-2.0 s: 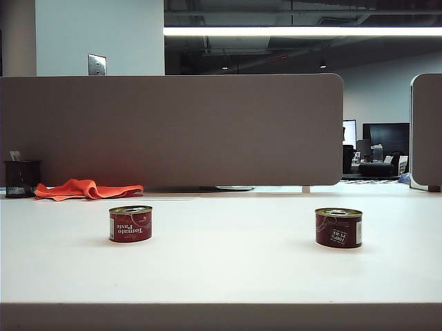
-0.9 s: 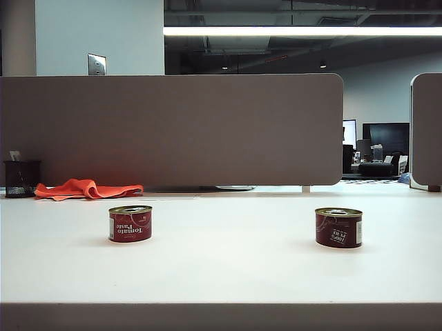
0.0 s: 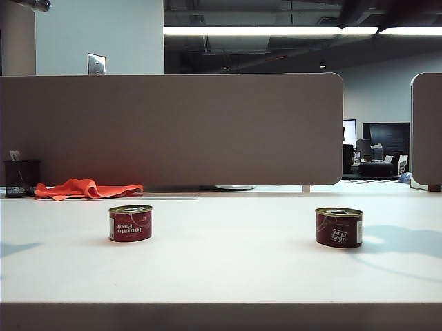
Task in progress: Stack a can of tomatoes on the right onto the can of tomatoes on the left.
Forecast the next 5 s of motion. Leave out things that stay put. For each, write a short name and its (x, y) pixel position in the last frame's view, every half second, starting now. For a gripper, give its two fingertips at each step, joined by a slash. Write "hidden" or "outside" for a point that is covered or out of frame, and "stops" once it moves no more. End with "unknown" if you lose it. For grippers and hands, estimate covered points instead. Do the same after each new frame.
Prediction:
dark red tomato paste can: (338, 228) (338, 228) (338, 228) (339, 228) (342, 228) (340, 227) (338, 227) (338, 227) (334, 226) (315, 208) (219, 142)
robot's right gripper: (341, 31)/(379, 38) (304, 158)/(352, 164) (301, 197)/(350, 199) (315, 219)/(364, 215) (321, 228)/(358, 224) (310, 207)/(345, 205) (313, 212)/(355, 209) (316, 215)/(358, 211) (318, 214)/(350, 212) (302, 195)/(333, 195) (157, 100)/(190, 108)

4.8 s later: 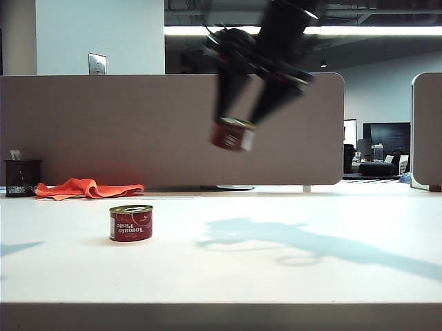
dark red tomato paste can: (233, 134) (191, 156) (149, 178) (131, 193) stops
robot's right gripper: (216, 116)/(247, 122) (125, 164)/(160, 163) (115, 177)/(151, 175) (110, 173)/(151, 172) (155, 97)/(171, 98) outside outside outside outside outside outside

